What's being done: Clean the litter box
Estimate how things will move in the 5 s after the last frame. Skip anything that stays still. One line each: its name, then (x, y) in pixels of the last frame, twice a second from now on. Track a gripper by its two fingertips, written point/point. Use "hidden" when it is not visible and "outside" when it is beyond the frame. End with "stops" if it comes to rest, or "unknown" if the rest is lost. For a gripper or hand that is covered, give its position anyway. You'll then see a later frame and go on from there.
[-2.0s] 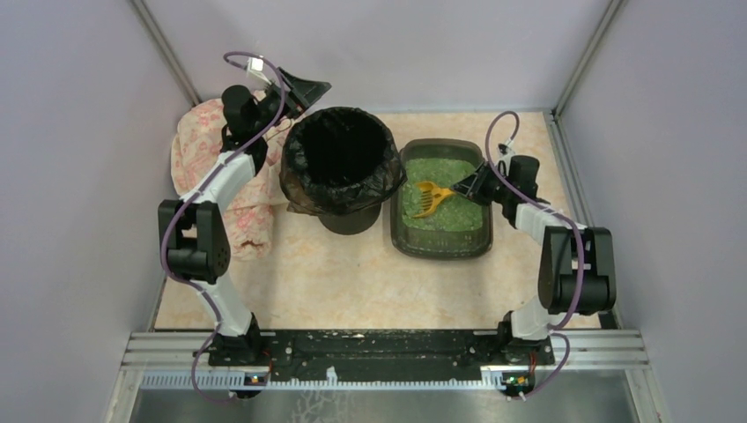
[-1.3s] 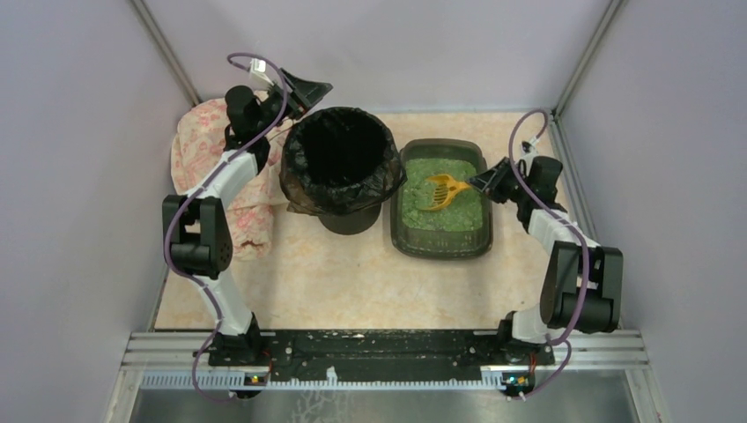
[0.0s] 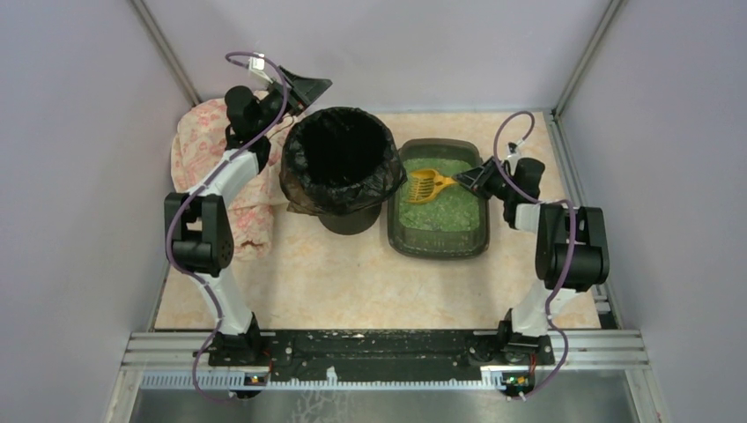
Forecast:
yellow slotted litter scoop: (433, 185) (424, 190) (421, 188) (424, 185) (431, 183) (441, 188) (436, 187) (425, 193) (427, 190) (436, 182) (447, 176)
robot's right gripper: (452, 177)/(454, 179) (445, 178)/(447, 180) (439, 177)/(441, 179) (449, 176)/(450, 178) (460, 172)/(461, 175) (469, 177)/(471, 180) (450, 173)/(453, 174) (437, 177)/(439, 179) (446, 176)/(447, 178) (465, 173)/(466, 175) (475, 171)/(475, 174)

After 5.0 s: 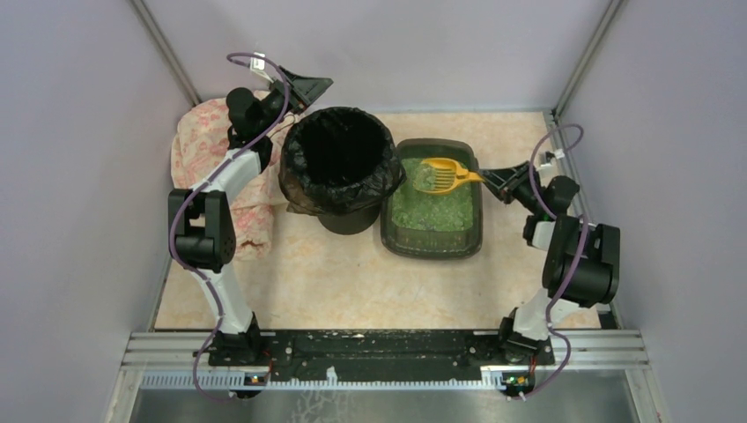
yellow slotted litter scoop: (448, 175) (449, 176) (451, 173) (447, 153) (442, 113) (379, 116) (391, 111) (449, 93) (454, 182) (430, 209) (421, 210)
small green litter clump: (426, 179) (433, 180) (434, 178) (431, 160) (424, 120) (356, 140) hidden hidden hidden hidden hidden
robot's right gripper: (480, 171)/(480, 173) (482, 173)/(482, 176) (485, 171)/(485, 173) (481, 147)/(481, 149) (476, 106)/(476, 108) (398, 96)/(400, 96) (378, 104)/(382, 102) (476, 83)/(480, 84) (473, 166)/(477, 168) (445, 193)/(449, 193) (434, 191)/(437, 192)

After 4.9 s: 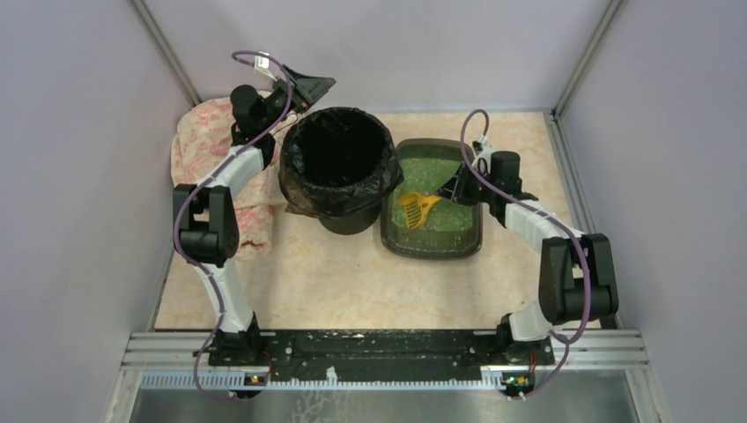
yellow slotted litter scoop: (420, 210) (426, 205) (435, 196) (444, 193) (424, 203) (419, 199) (434, 192) (445, 180) (443, 183) (445, 176) (451, 173)
robot's right gripper: (436, 193)/(439, 193) (442, 186)/(444, 188) (455, 178)/(458, 180) (462, 174)/(465, 175) (438, 189)/(440, 190) (439, 180)/(440, 182) (454, 180)/(455, 182) (465, 169)/(466, 171) (471, 172)/(472, 175) (474, 168)/(474, 170) (480, 167)/(480, 170)

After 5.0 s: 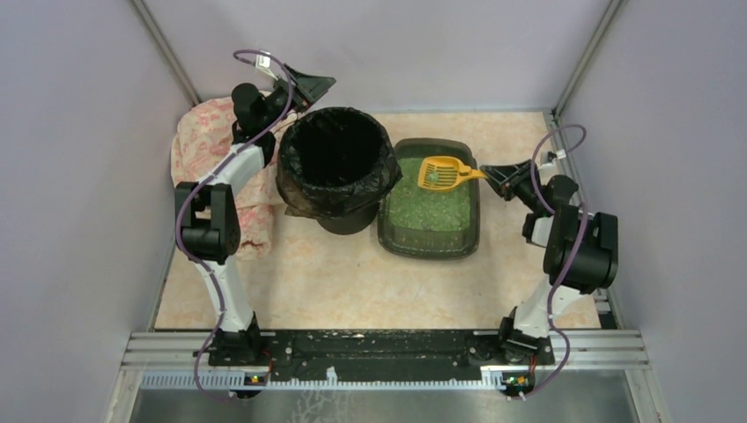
yellow slotted litter scoop: (452, 173) (455, 139) (427, 123) (361, 130) (424, 128) (462, 165) (448, 212) (428, 218) (416, 219) (410, 218) (405, 213)
dark litter box with green litter: (428, 199) (428, 199) (428, 199) (428, 199) (428, 199) (428, 199) (428, 199) (427, 199) (424, 199) (419, 201) (413, 198)
small green litter clump: (433, 176) (437, 142) (407, 133) (338, 155) hidden hidden hidden hidden hidden hidden hidden
robot's right gripper: (482, 166)/(482, 169) (489, 152)/(489, 154) (470, 86)/(471, 88) (383, 100)/(387, 100) (459, 91)/(463, 91) (476, 158)/(480, 159) (462, 196)/(466, 196) (441, 203)/(444, 203) (432, 205)/(434, 206) (427, 204)/(429, 205) (420, 201)/(422, 203)

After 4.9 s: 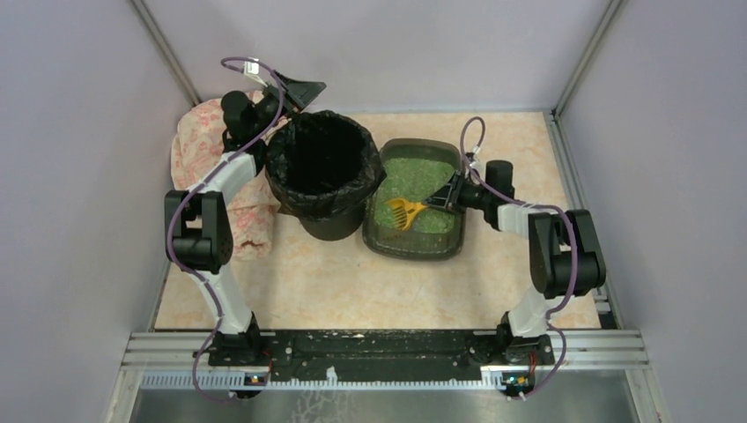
yellow slotted litter scoop: (406, 214) (402, 209) (408, 207) (419, 196) (428, 177) (428, 175) (426, 171) (430, 174) (432, 158) (398, 137) (350, 121)
robot's right gripper: (422, 202)/(424, 204) (417, 197)/(418, 199) (432, 196)/(433, 197) (446, 190)/(448, 192) (462, 173)/(463, 175) (458, 174)/(459, 176) (454, 168)/(454, 171) (459, 170)/(459, 172) (459, 162)/(460, 164) (454, 117)/(455, 118) (379, 107)/(381, 107)

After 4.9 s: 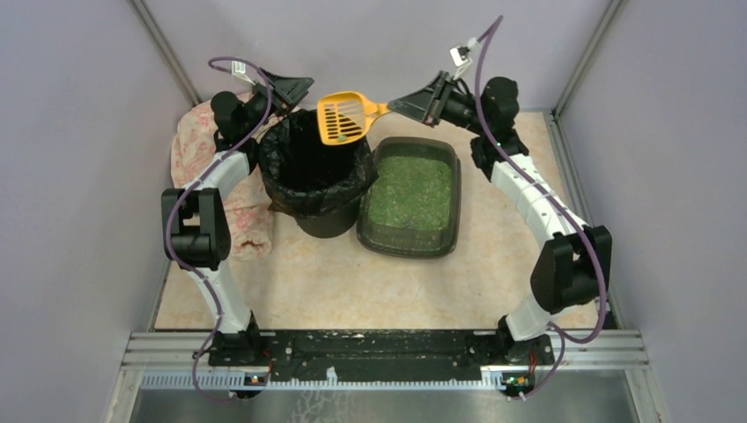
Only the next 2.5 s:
yellow slotted litter scoop: (354, 118) (324, 139) (337, 137) (428, 87) (430, 141) (433, 190)
robot's right gripper: (388, 104)/(389, 105) (341, 119)/(345, 118) (343, 123)/(347, 121) (451, 82)/(455, 82) (445, 144)/(449, 144) (438, 157)/(461, 159)

